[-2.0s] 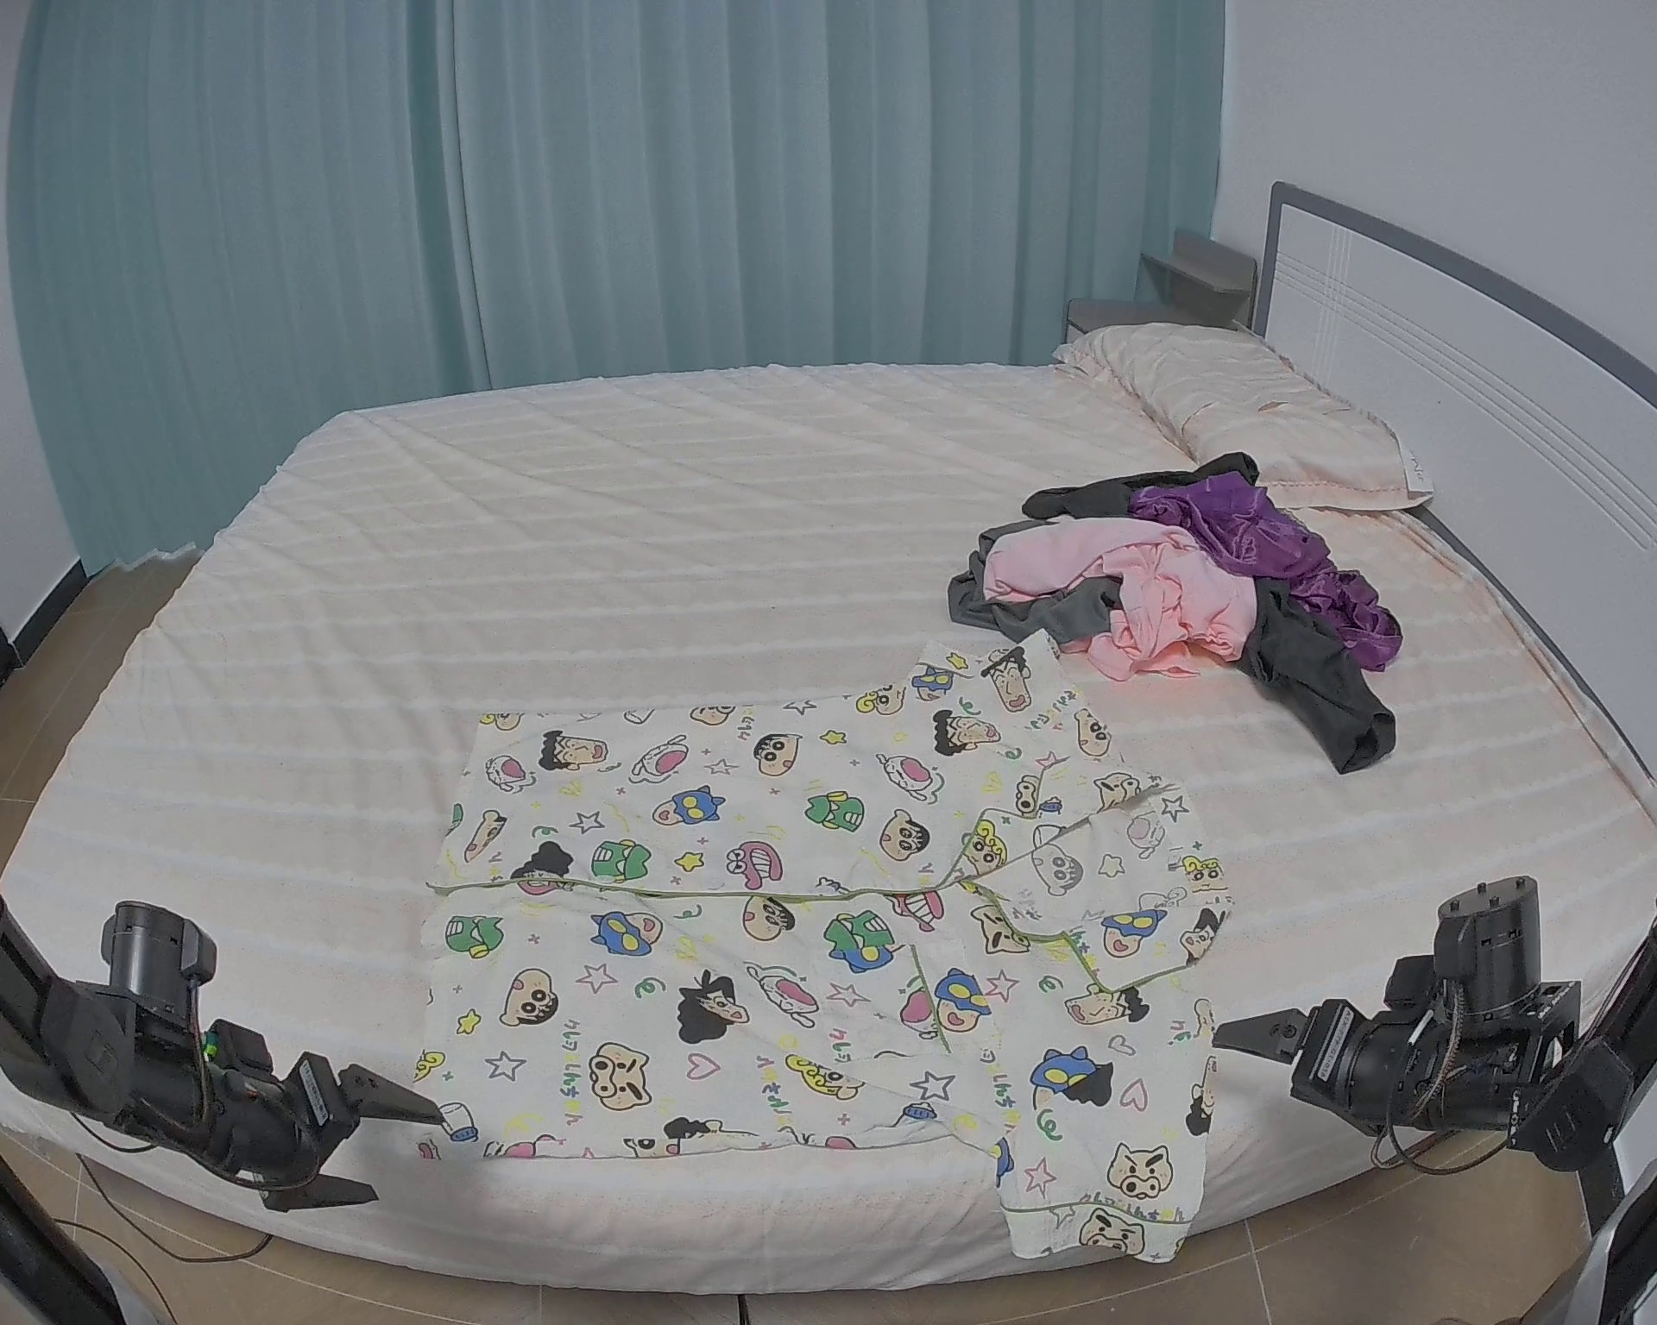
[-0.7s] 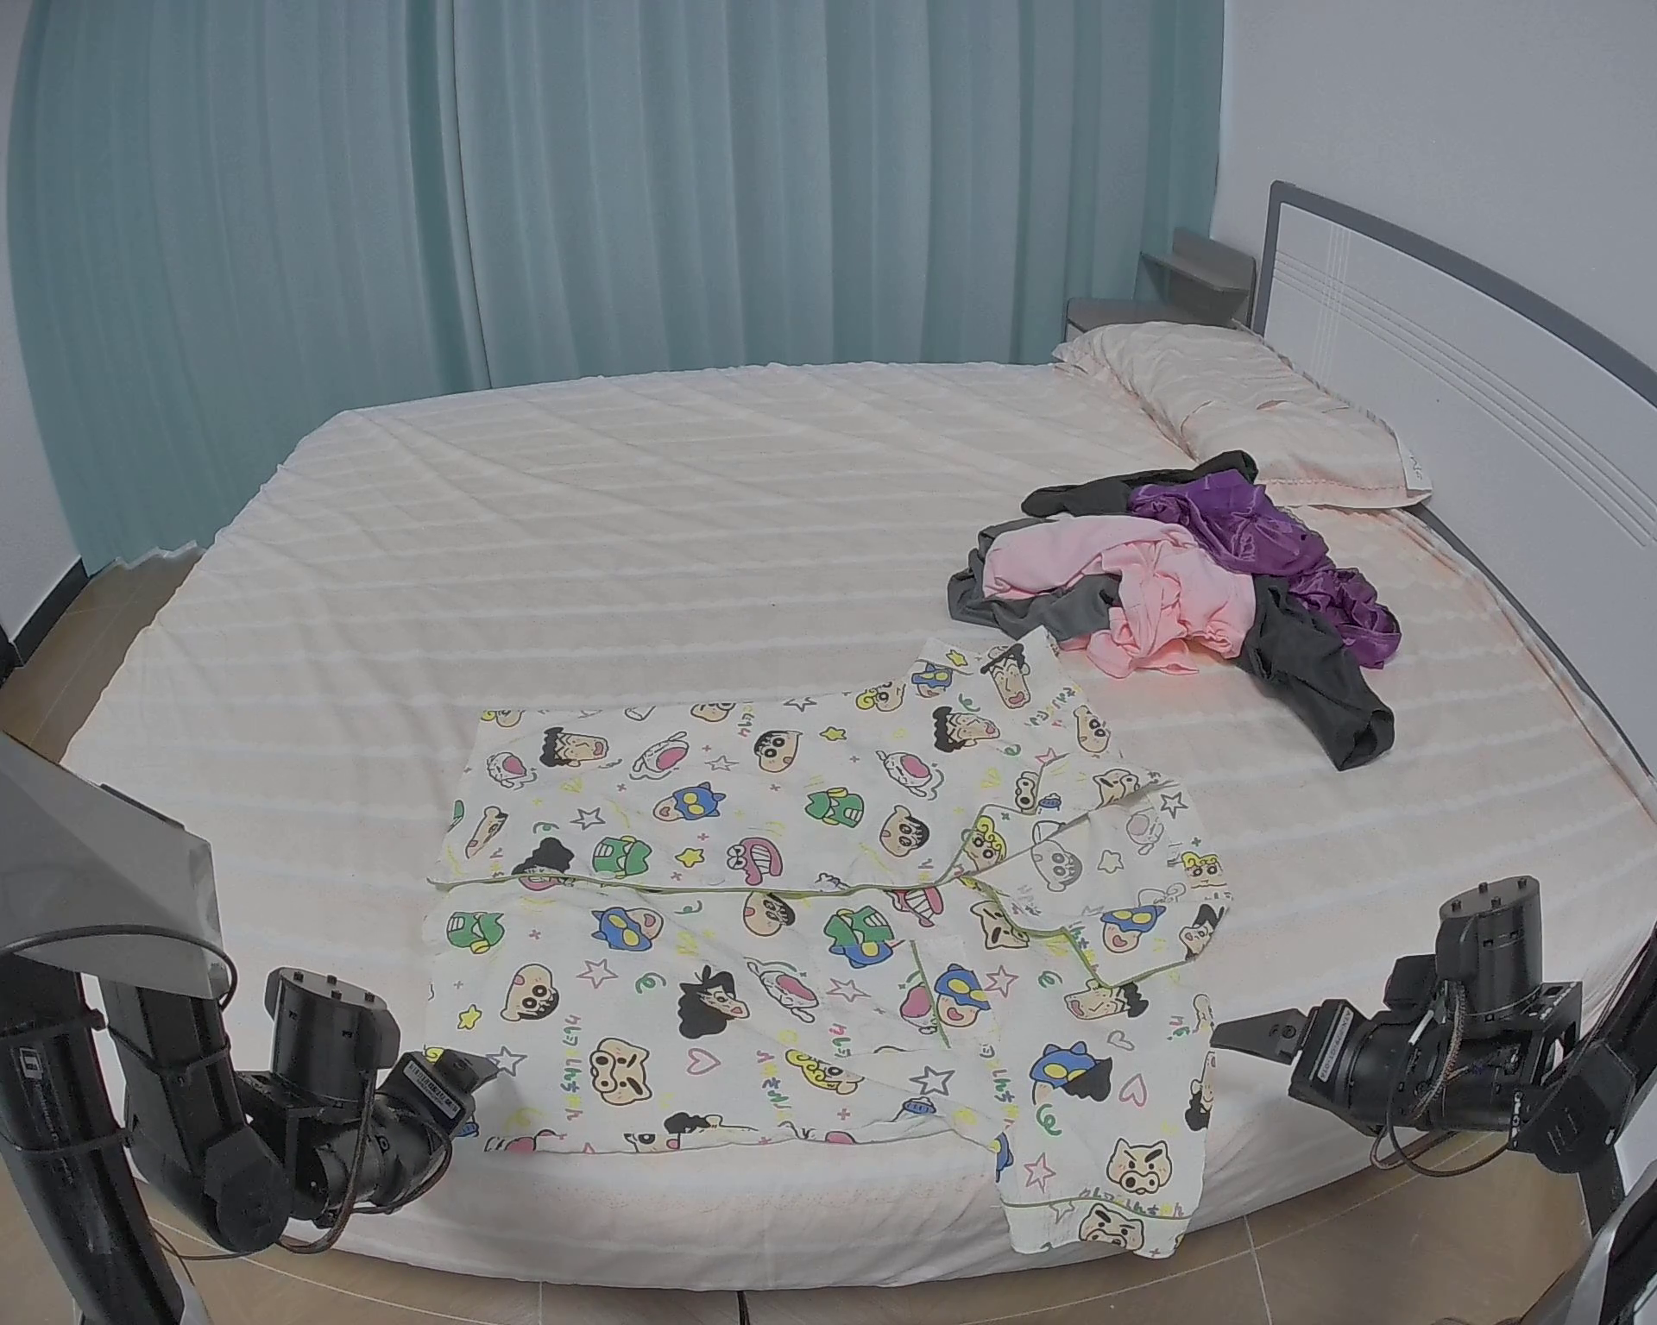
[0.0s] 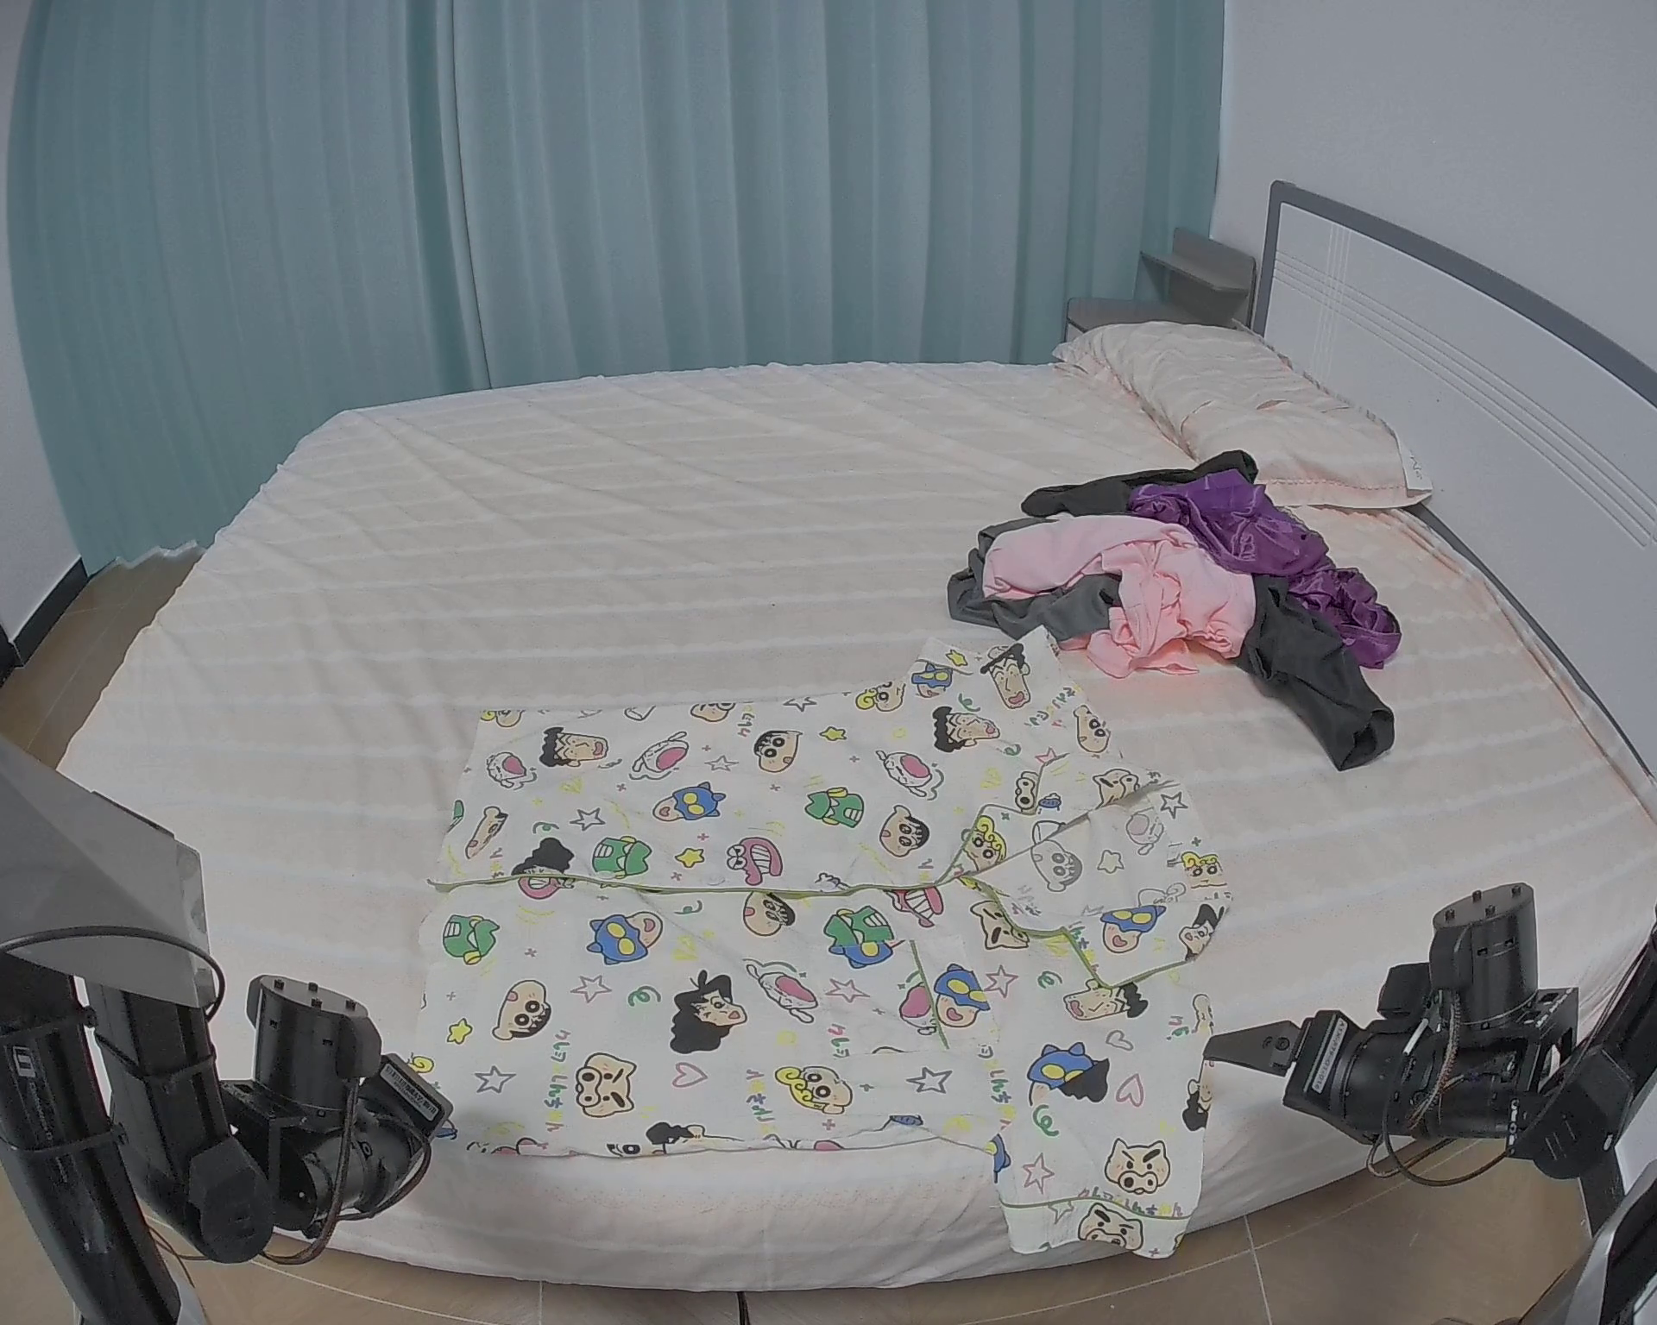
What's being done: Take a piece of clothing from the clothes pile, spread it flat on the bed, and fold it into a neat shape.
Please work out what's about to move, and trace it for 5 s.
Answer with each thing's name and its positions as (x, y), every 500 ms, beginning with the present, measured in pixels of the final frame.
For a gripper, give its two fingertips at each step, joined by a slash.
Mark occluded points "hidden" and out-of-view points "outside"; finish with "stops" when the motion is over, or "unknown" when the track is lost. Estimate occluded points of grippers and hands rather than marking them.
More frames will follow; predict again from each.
robot's left gripper: (427, 1118)/(430, 1112) (406, 1113)/(410, 1108) (411, 1116)/(415, 1110) (417, 1108)/(421, 1103) (423, 1114)/(427, 1109) (420, 1104)/(424, 1099) (419, 1101)/(423, 1095) (421, 1102)/(425, 1097) (419, 1095)/(422, 1090) (405, 1146)/(411, 1143) (414, 1181)/(421, 1179)
robot's right gripper: (1212, 1045)/(1288, 1095) (1165, 1033)/(1249, 1073) (1159, 1015)/(1173, 1020) (1159, 927)/(1175, 935) (1190, 932)/(1267, 975) (1147, 1102)/(1235, 1121) (1112, 1117)/(1200, 1132) (1129, 1129)/(1173, 1137) (1178, 1149)/(1183, 1150) (1224, 1150)/(1228, 1151) (1246, 1202)/(1252, 1202)

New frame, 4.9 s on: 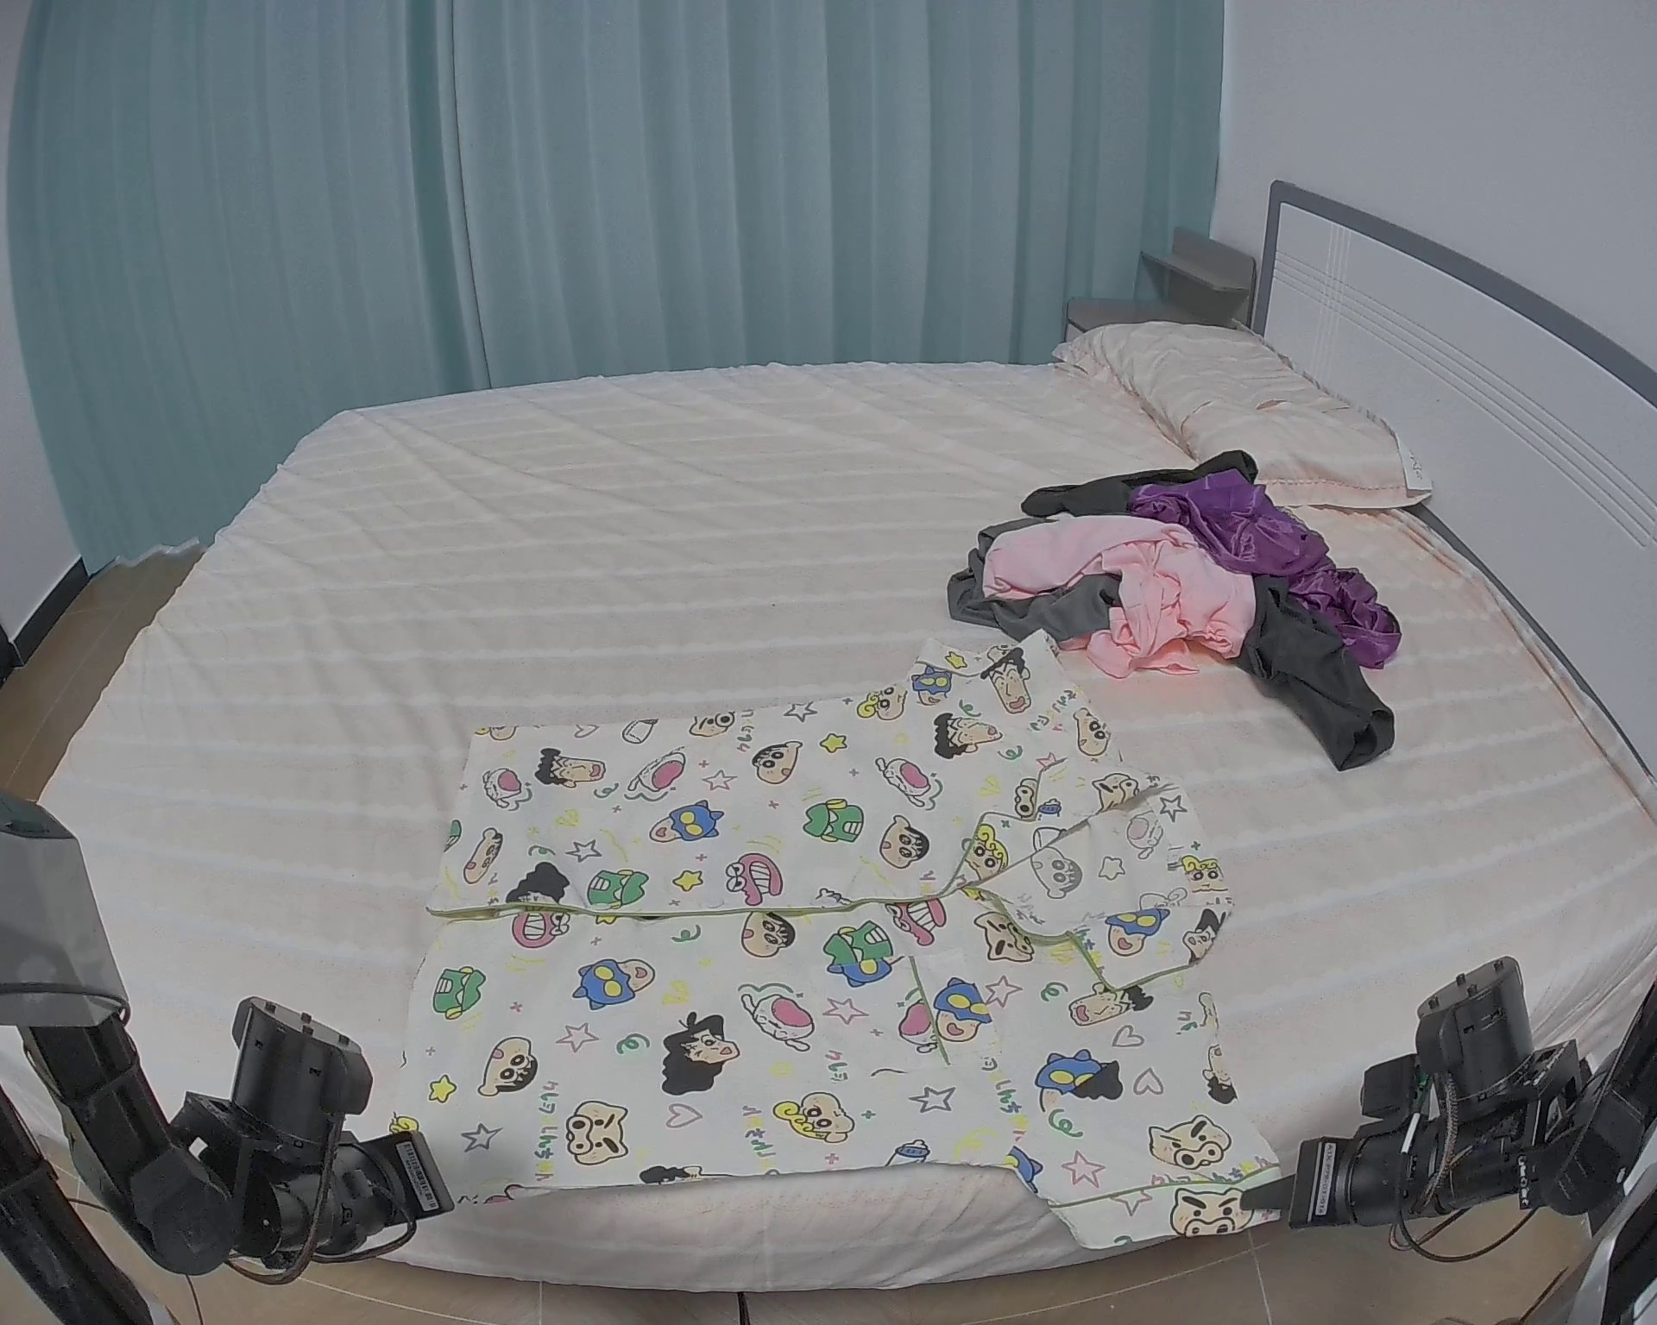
white cartoon-print pajama shirt: (836, 947) (833, 982) (830, 1016) (828, 1029) (828, 1001) (827, 960) (825, 944) stops
robot's left gripper: (414, 1178)/(420, 1176) (404, 1224)/(411, 1223) (384, 1263)/(392, 1262) (381, 1277)/(389, 1277) (385, 1153)/(393, 1152) (368, 1035)/(375, 1032) (410, 989)/(416, 984) (439, 976)/(444, 970) (381, 1004)/(453, 913) (365, 1013)/(415, 896) (369, 1023)/(416, 902)
robot's right gripper: (1247, 1197)/(1252, 1197) (1251, 1227)/(1256, 1227) (1277, 1269)/(1282, 1268) (1285, 1277)/(1290, 1276) (1288, 1139)/(1294, 1139) (1276, 988)/(1281, 990) (1232, 915)/(1237, 918) (1190, 887)/(1194, 890) (1164, 841)/(1233, 923) (1149, 866)/(1219, 956) (1114, 872)/(1186, 955)

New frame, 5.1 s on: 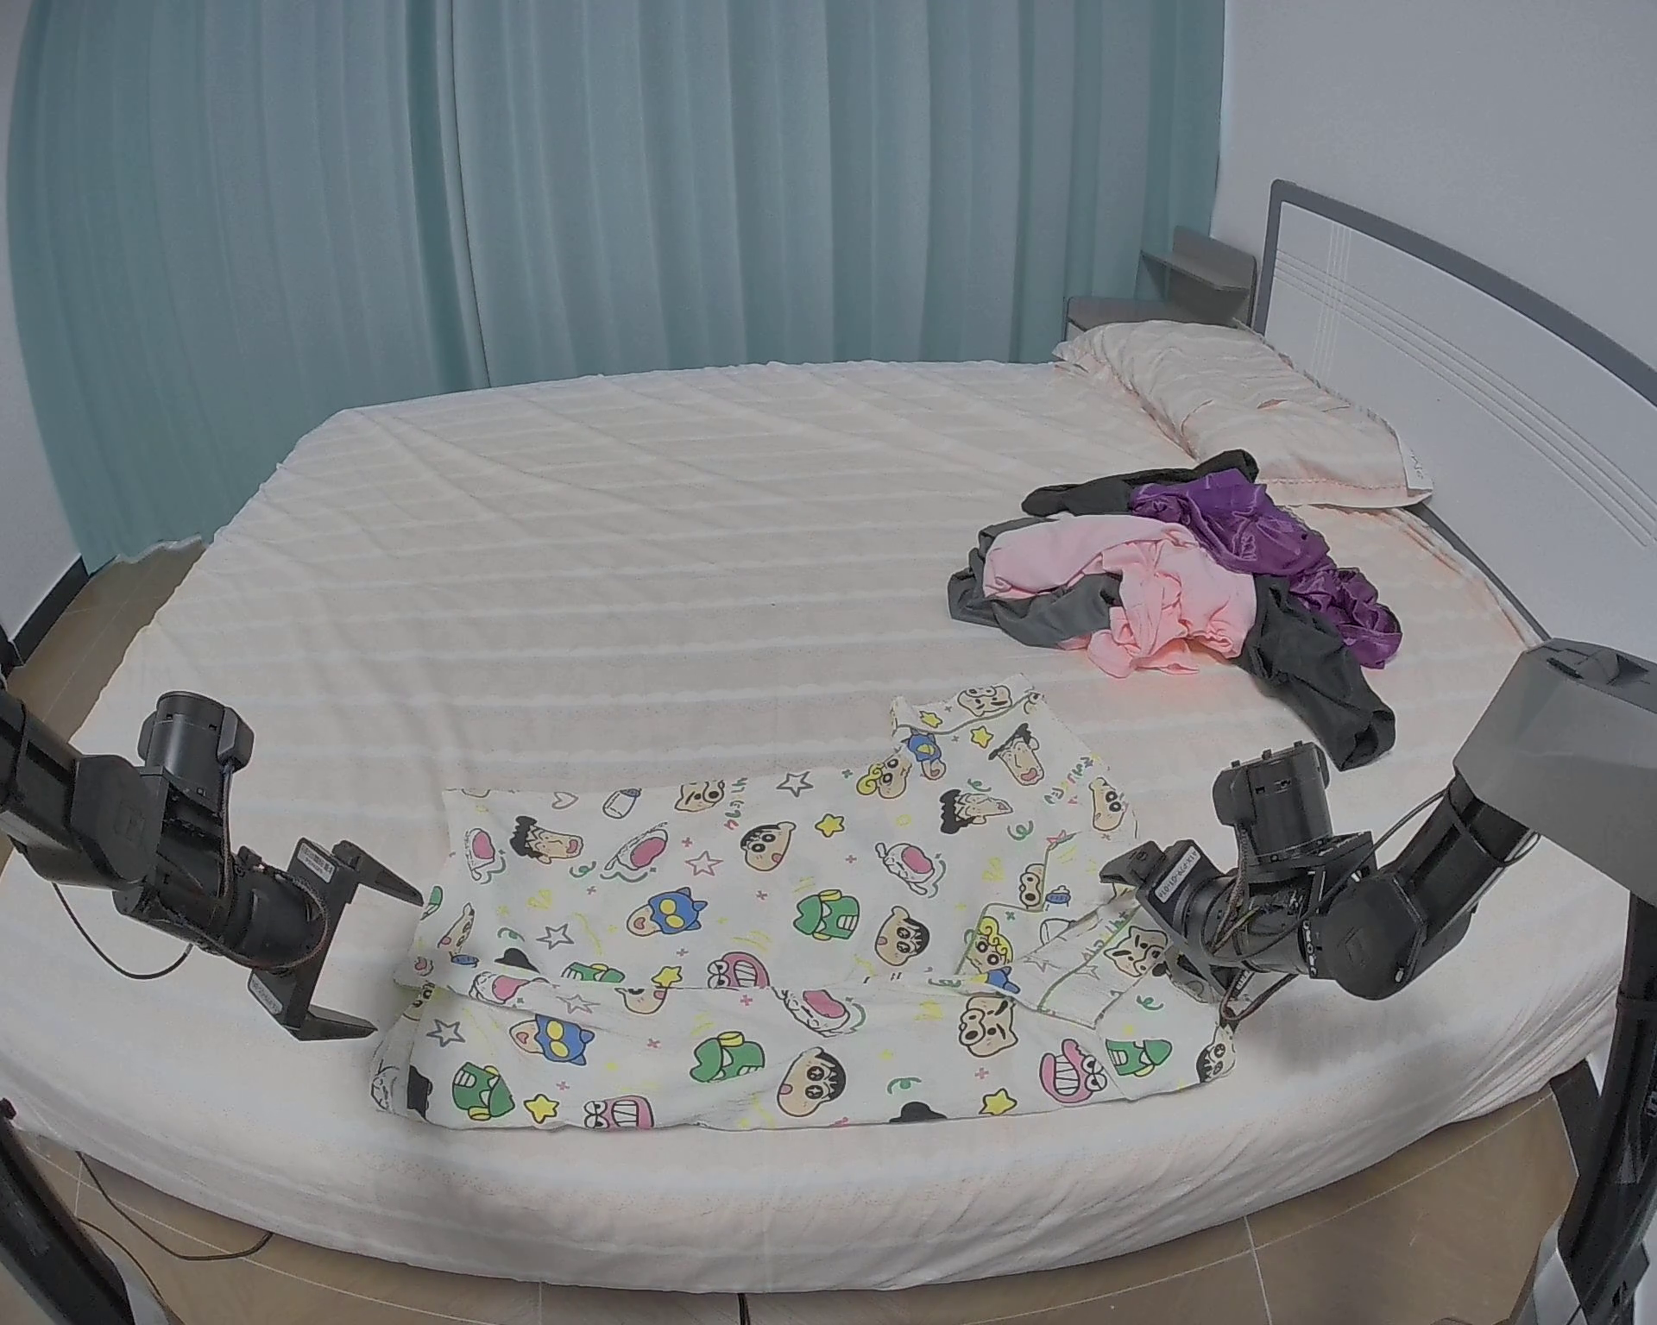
robot's right gripper: (1110, 873)/(1182, 956) (1143, 922)/(1147, 926) (1152, 924)/(1170, 943) (1116, 861)/(1188, 945) (1112, 857)/(1182, 940) (1138, 893)/(1161, 920) (1158, 901)/(1162, 906) (1161, 925)/(1167, 929) (1173, 1012)/(1180, 1015) (1110, 1018)/(1226, 1066) (955, 970)/(1077, 1020)

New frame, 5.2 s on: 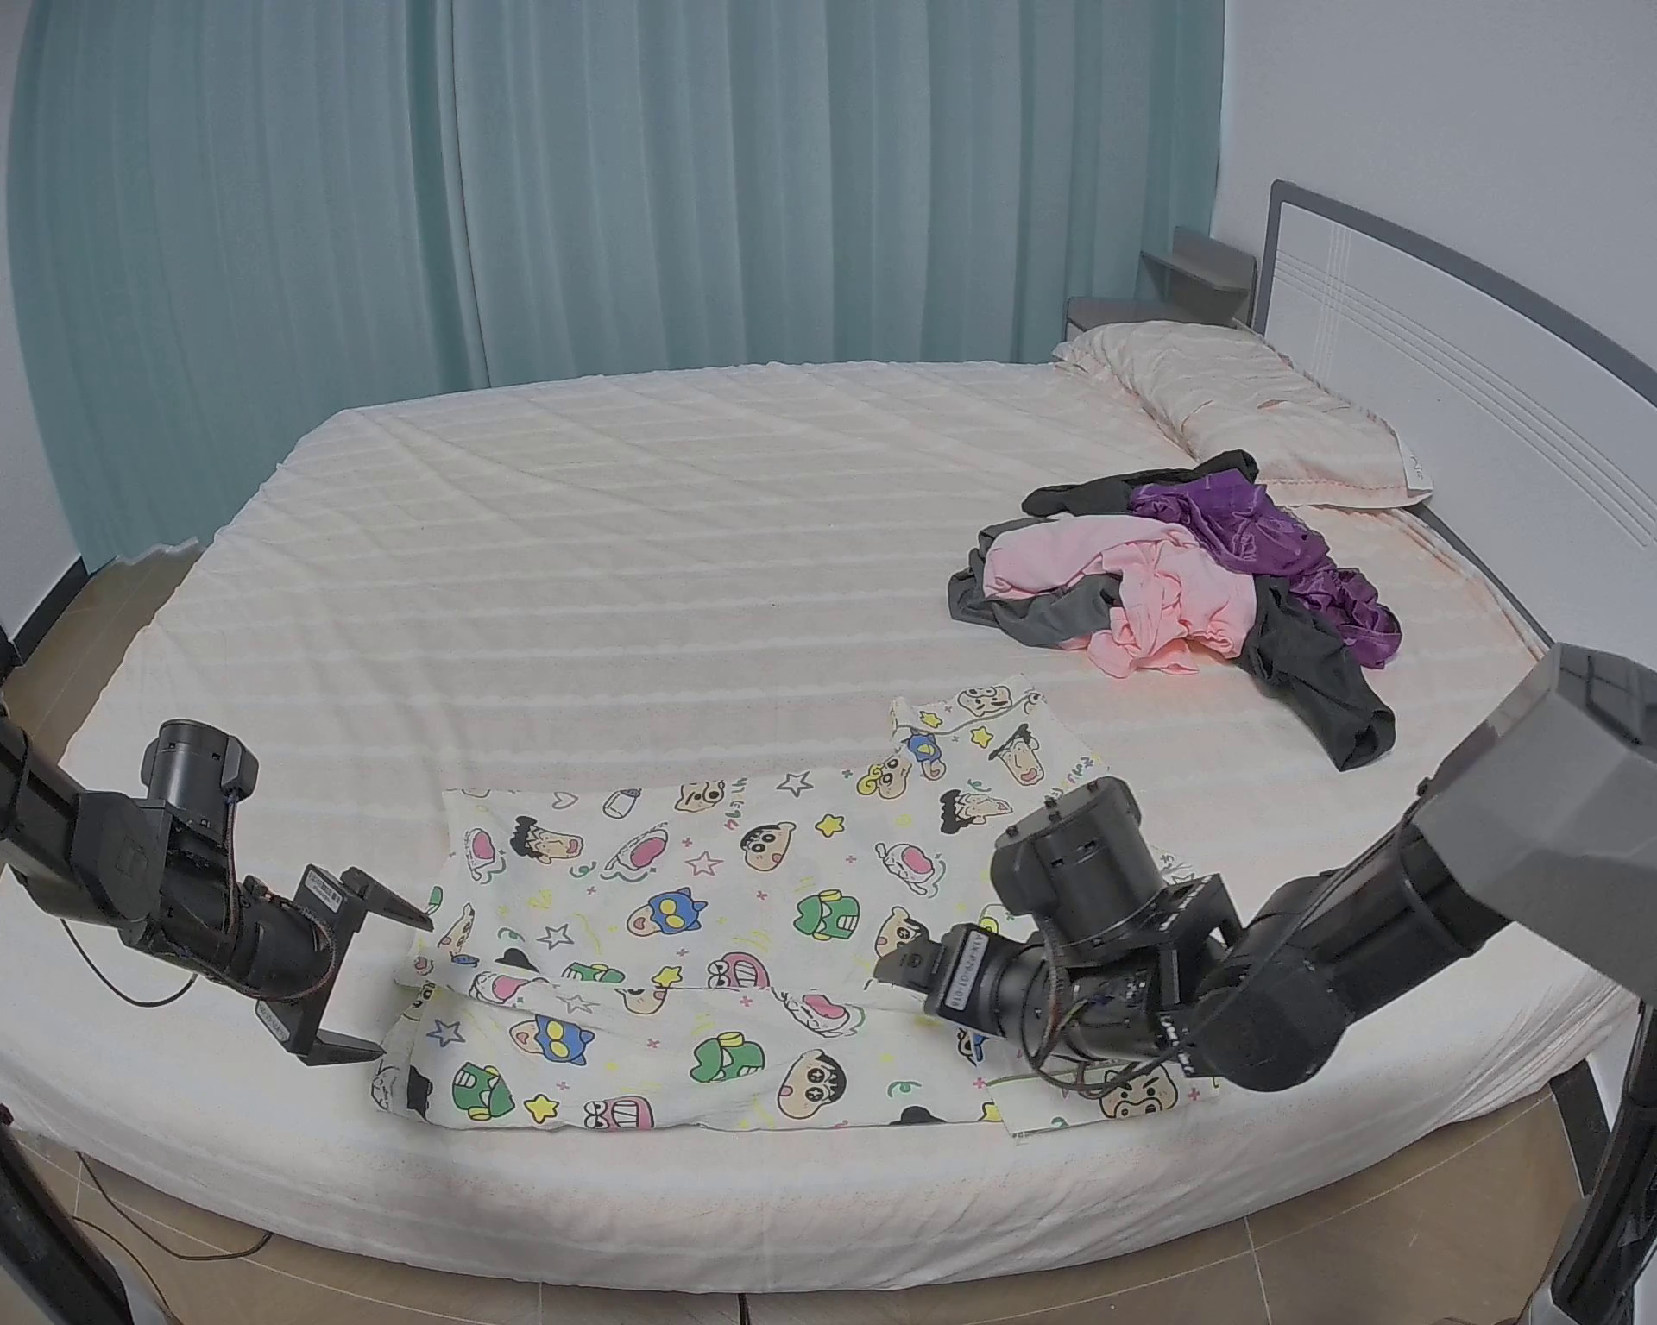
robot's left gripper: (379, 1047)/(427, 927) (373, 1043)/(423, 925) (365, 1049)/(430, 949) (368, 1004)/(454, 954) (418, 991)/(486, 951) (439, 961)/(444, 958) (396, 998)/(402, 995) (403, 971)/(409, 968) (398, 985)/(463, 947) (381, 931)/(458, 827) (363, 944)/(423, 817)
robot's right gripper: (886, 966)/(1010, 1014) (832, 977)/(952, 1022) (848, 929)/(961, 978) (897, 939)/(1015, 978) (928, 946)/(1044, 984) (942, 959)/(1057, 996) (962, 952)/(1074, 991) (965, 938)/(1074, 980) (974, 933)/(1081, 976) (1063, 873)/(1163, 928) (1131, 901)/(1225, 958)

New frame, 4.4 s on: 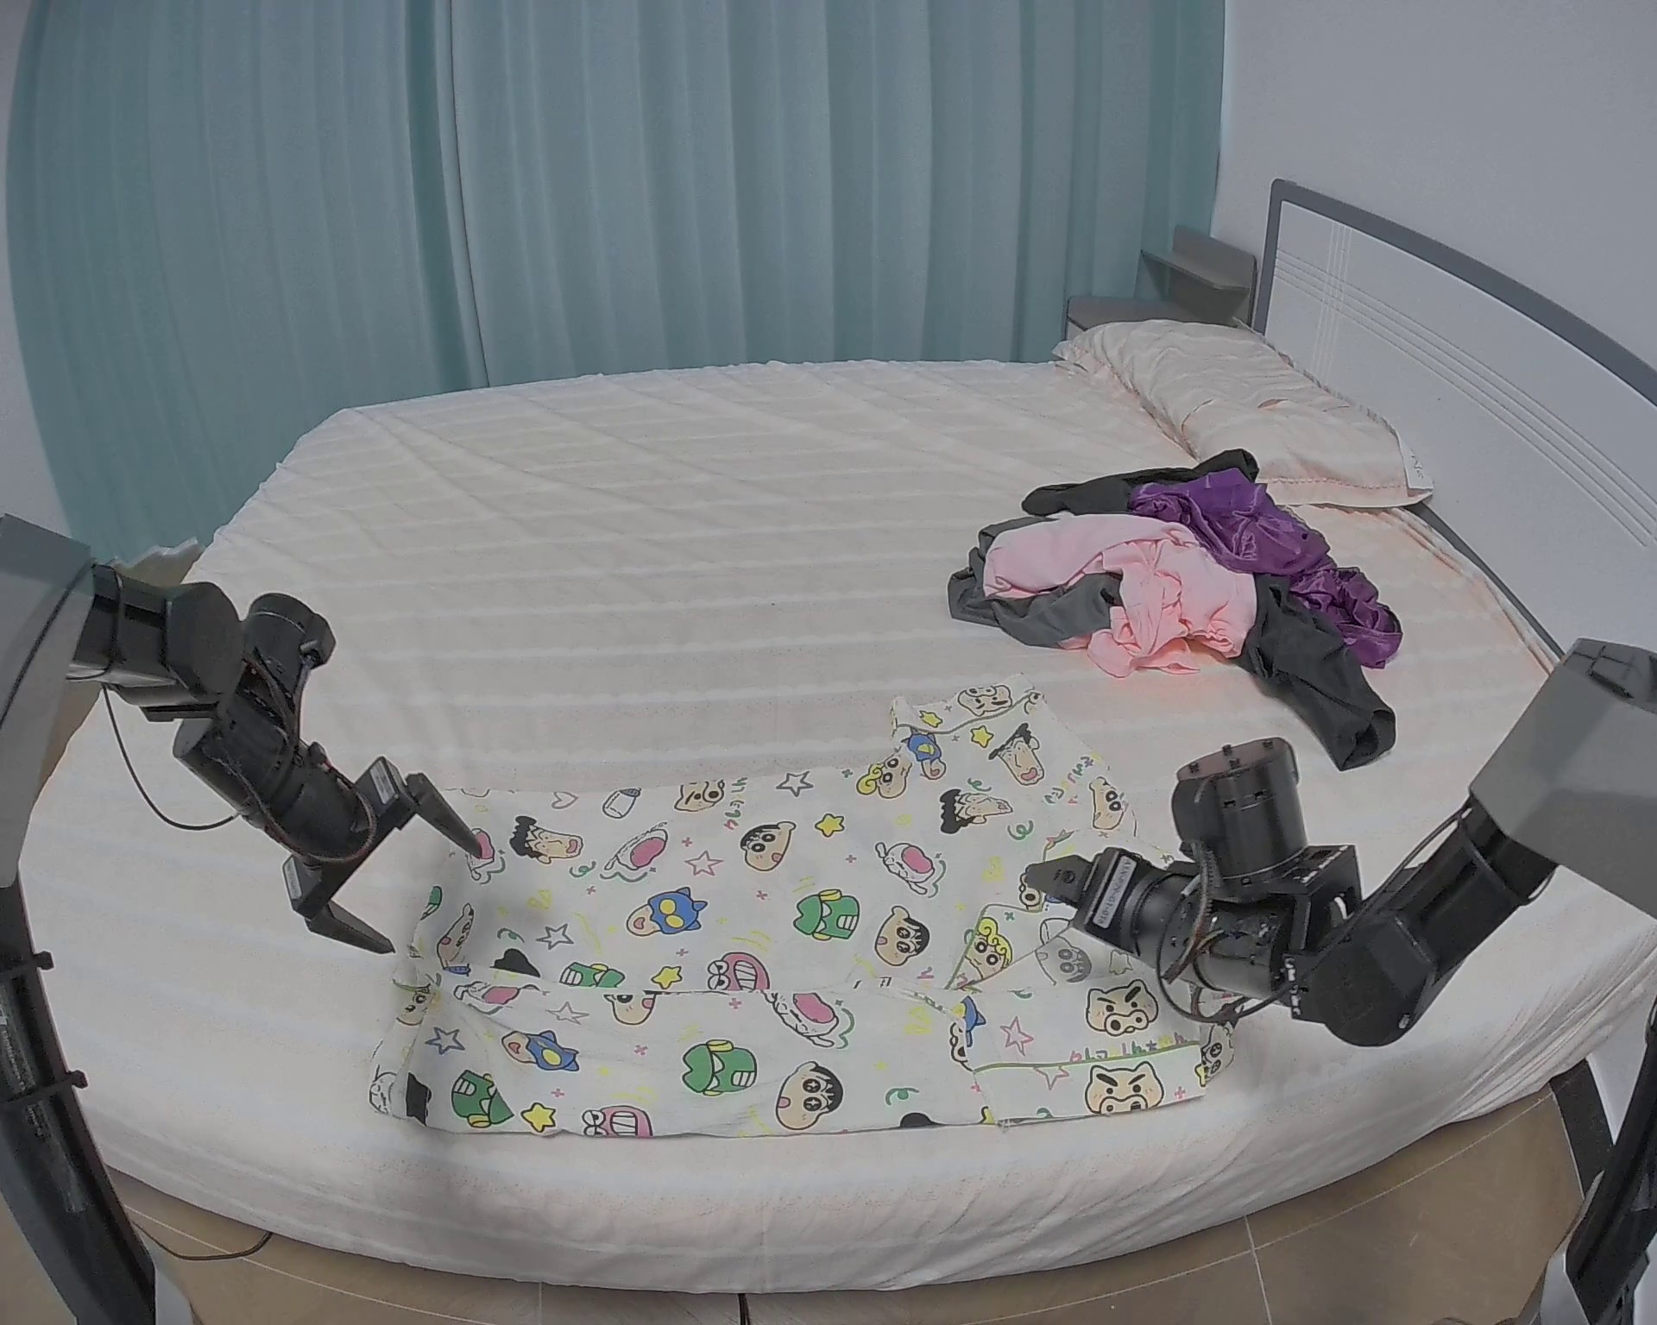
white cartoon-print pajama shirt: (821, 945) (821, 962) (821, 980) (823, 1060) (850, 1087) (883, 1097) stops
robot's left gripper: (388, 945)/(473, 854) (364, 940)/(424, 814) (368, 953)/(424, 823) (363, 960)/(426, 835) (379, 971)/(444, 848) (375, 967)/(444, 853) (413, 948)/(493, 875) (443, 938)/(521, 873) (484, 898)/(489, 895) (476, 872)/(481, 869) (450, 915)/(535, 857)
robot's right gripper: (1037, 875)/(1139, 929) (1126, 902)/(1222, 959) (1146, 894)/(1235, 953) (1149, 896)/(1238, 955) (1146, 901)/(1235, 960) (1144, 906)/(1233, 964) (1138, 917)/(1227, 973) (1133, 922)/(1222, 978) (1130, 918)/(1219, 974) (1135, 863)/(1220, 924) (1099, 824)/(1191, 850)

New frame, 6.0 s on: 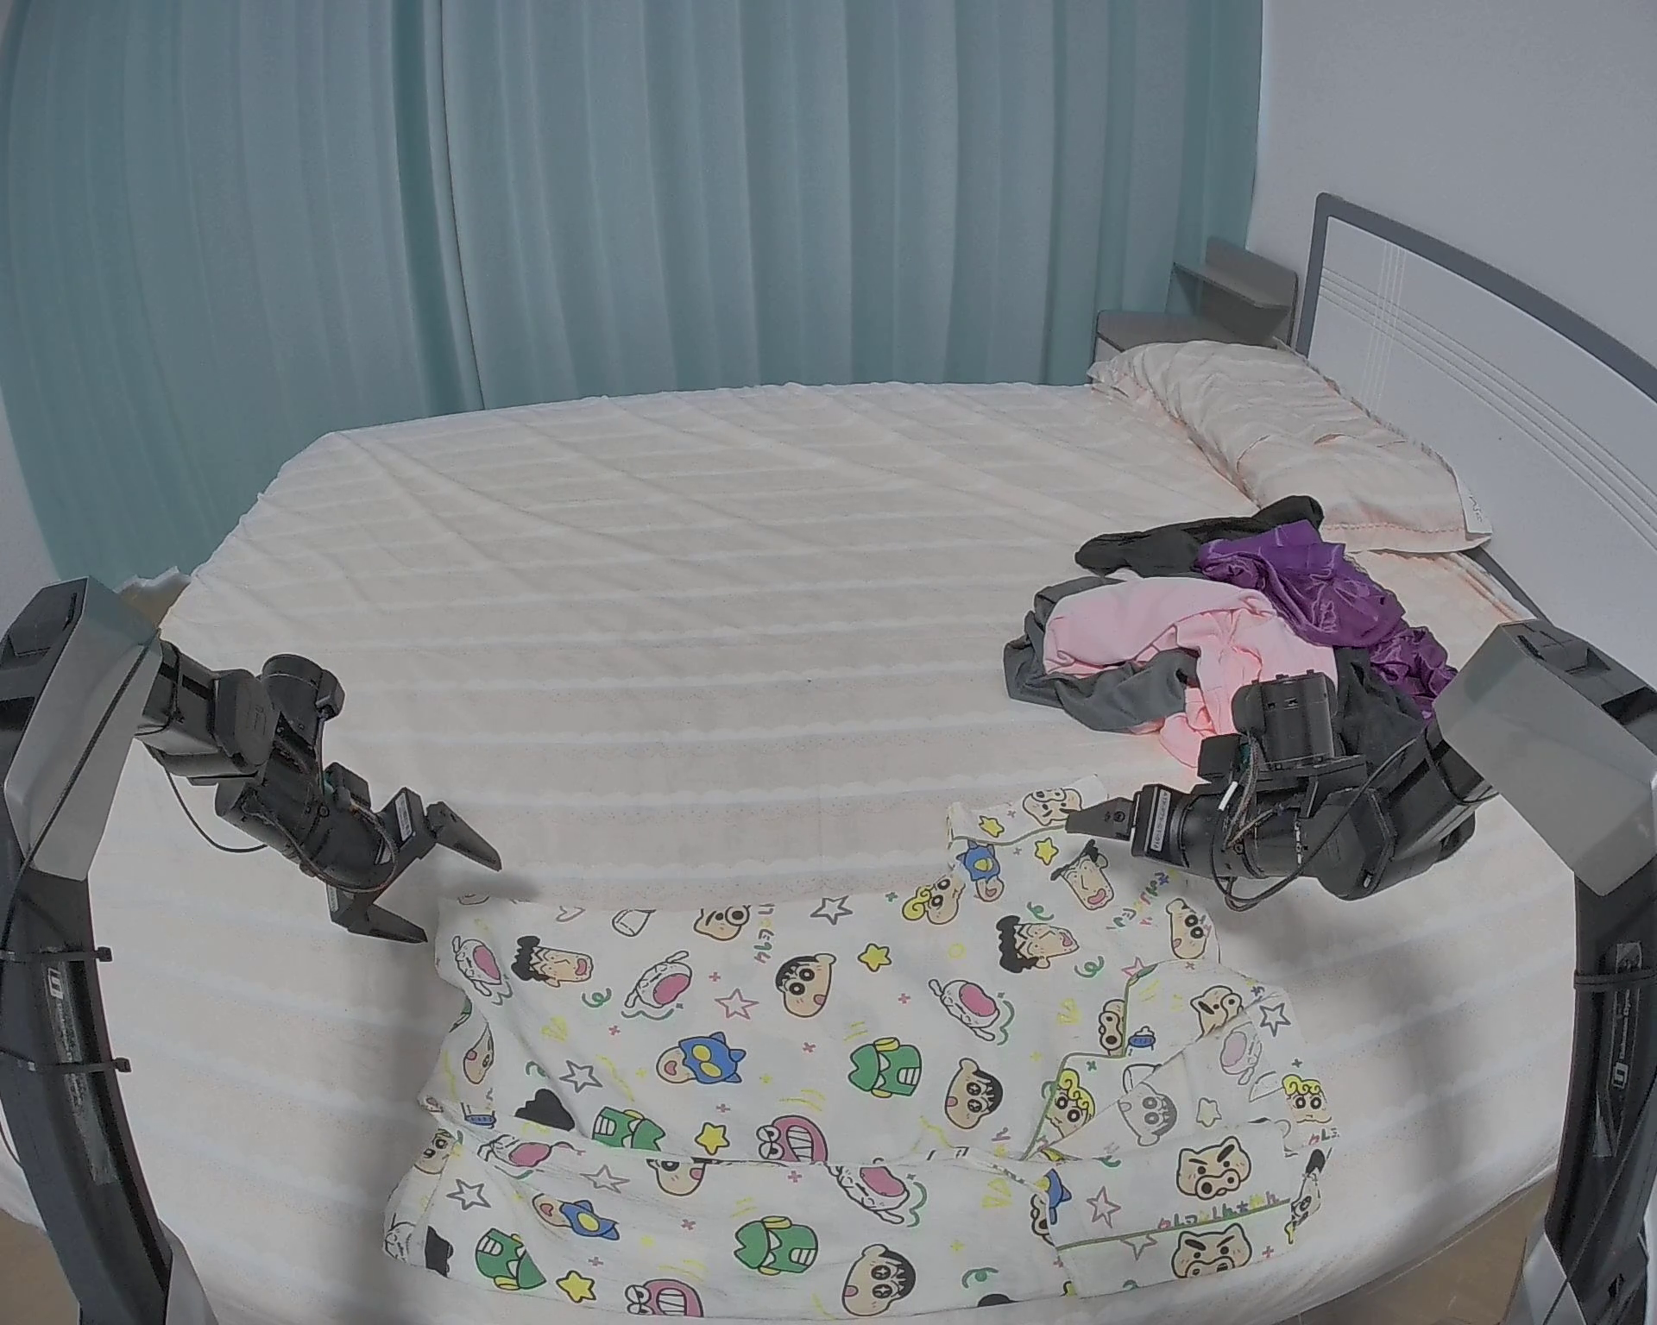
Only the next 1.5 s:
robot's left gripper: (424, 935)/(498, 867) (471, 913)/(475, 910) (469, 906)/(474, 902) (461, 876)/(465, 872)
robot's right gripper: (1072, 823)/(1154, 848) (1066, 813)/(1146, 839) (1076, 833)/(1110, 843) (1127, 815)/(1131, 817)

